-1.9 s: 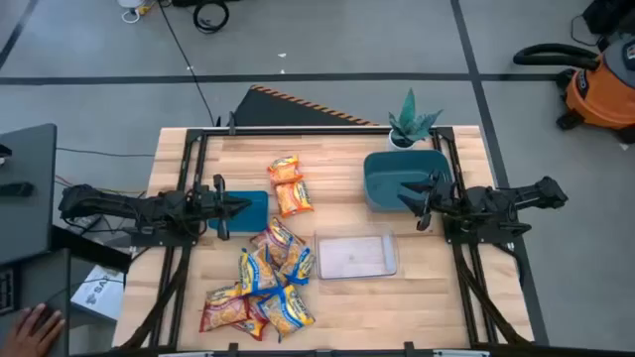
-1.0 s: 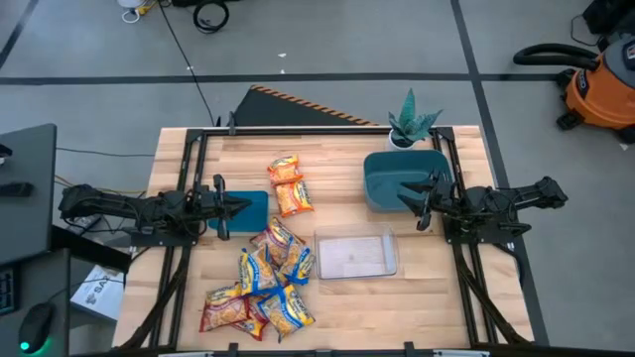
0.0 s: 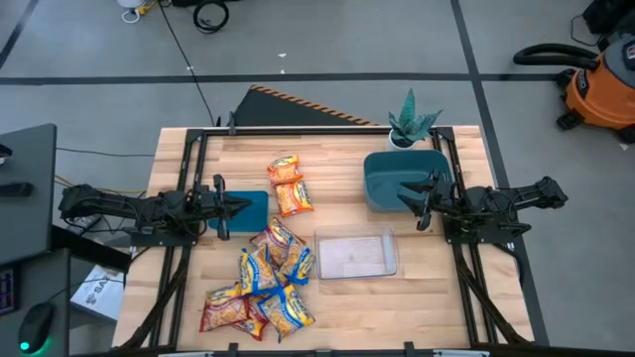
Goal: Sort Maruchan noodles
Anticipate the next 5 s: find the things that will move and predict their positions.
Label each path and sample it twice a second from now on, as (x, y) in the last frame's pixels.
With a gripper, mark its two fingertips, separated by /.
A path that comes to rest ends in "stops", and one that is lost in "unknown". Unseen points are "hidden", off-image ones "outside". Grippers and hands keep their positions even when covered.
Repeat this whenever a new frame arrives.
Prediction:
blue noodle packet: (258, 271) (258, 271) (258, 271) (258, 271) (258, 271) (258, 271) (258, 271) (258, 270) (250, 256) (243, 216) (241, 204)
robot's left gripper: (252, 201)/(252, 202) (252, 200)/(252, 201) (252, 211)/(252, 212) (241, 234)/(241, 235) (246, 253)/(245, 259) (249, 248)/(250, 257) (249, 253)/(251, 263) (249, 257)/(250, 264) (246, 258)/(246, 259) (238, 210)/(238, 211) (235, 197)/(235, 197)

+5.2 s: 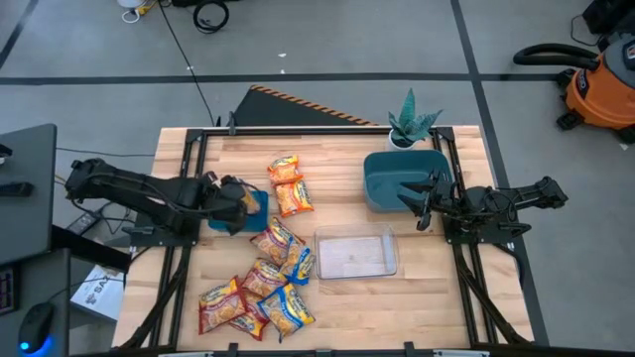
robot's left gripper: (236, 201)/(236, 201) (237, 205)/(238, 205) (237, 205)/(238, 206) (232, 212)/(232, 213) (231, 212)/(231, 212) (228, 200)/(228, 201) (237, 204)/(237, 204) (245, 208)/(241, 209) (276, 213)/(274, 223) (282, 258)/(282, 267) (276, 262)/(277, 272)

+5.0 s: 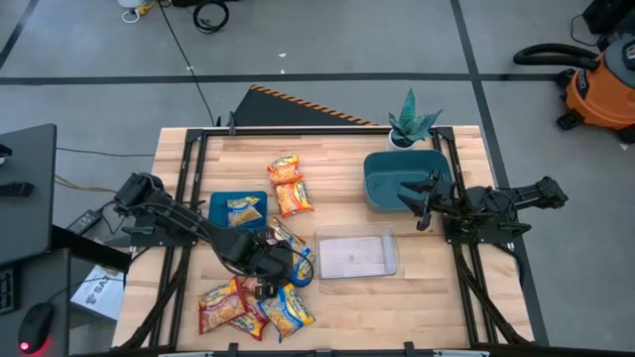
blue noodle packet: (297, 264) (297, 264) (296, 265) (296, 264) (284, 252) (254, 225) (235, 201) (234, 198) (233, 204) stops
robot's left gripper: (276, 262)/(277, 272) (277, 268)/(279, 278) (278, 268)/(280, 278) (280, 264)/(281, 272) (268, 249)/(268, 249) (238, 205)/(239, 206) (220, 187)/(220, 187) (220, 188)/(220, 188) (212, 202)/(214, 204) (216, 190)/(221, 197) (217, 206)/(222, 212)

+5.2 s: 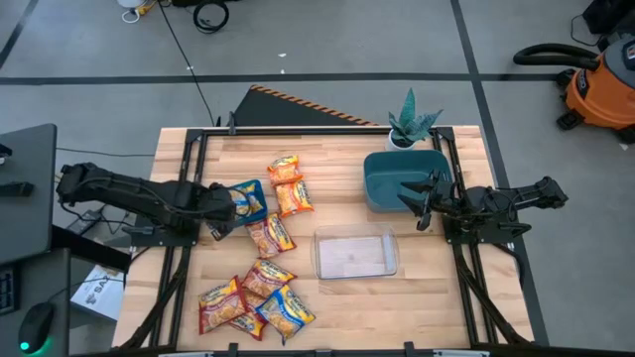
blue noodle packet: (286, 312) (286, 312) (286, 312) (286, 312) (287, 312) (288, 312) (287, 309) (278, 281) (267, 237) (258, 206) (247, 204)
robot's left gripper: (216, 209)/(221, 215) (257, 239)/(259, 246) (264, 301)/(266, 308) (252, 309)/(256, 317) (251, 305)/(253, 314) (259, 307)/(261, 316) (263, 311)/(264, 312) (271, 276)/(271, 276) (257, 220)/(257, 220) (246, 196)/(247, 196) (221, 196)/(222, 196)

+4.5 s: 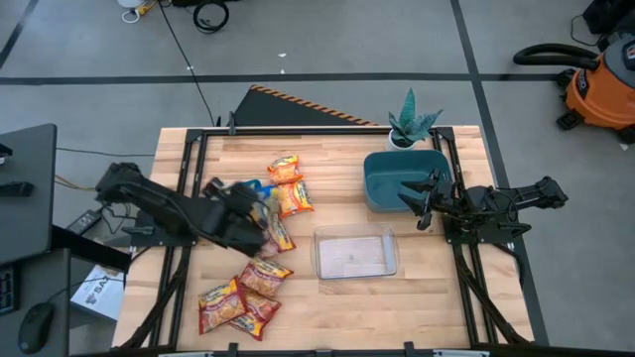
blue noodle packet: (258, 206) (247, 204) (241, 203) (242, 203) (244, 202) stops
robot's left gripper: (246, 196)/(247, 196) (221, 196)/(222, 196) (225, 205)/(226, 205) (221, 200)/(229, 205) (229, 202)/(237, 207) (232, 199)/(240, 204) (231, 193)/(239, 198) (227, 193)/(235, 197) (234, 187)/(242, 192) (259, 219)/(265, 225) (262, 210)/(269, 217)

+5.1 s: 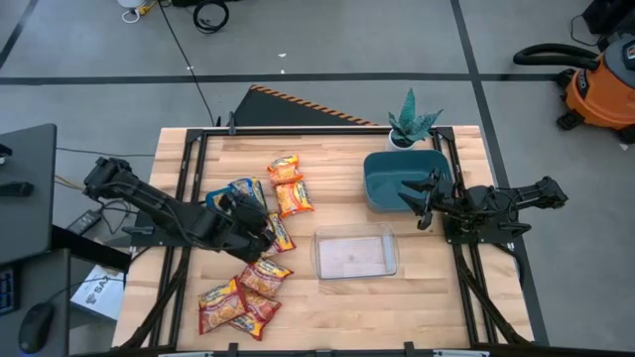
robot's left gripper: (263, 206)/(270, 213) (275, 215)/(275, 224) (267, 240)/(263, 249) (255, 239)/(251, 247) (259, 239)/(255, 247) (262, 236)/(258, 244) (260, 236)/(256, 243) (262, 231)/(259, 239) (266, 233)/(263, 240) (266, 232)/(263, 239) (263, 230)/(263, 230)

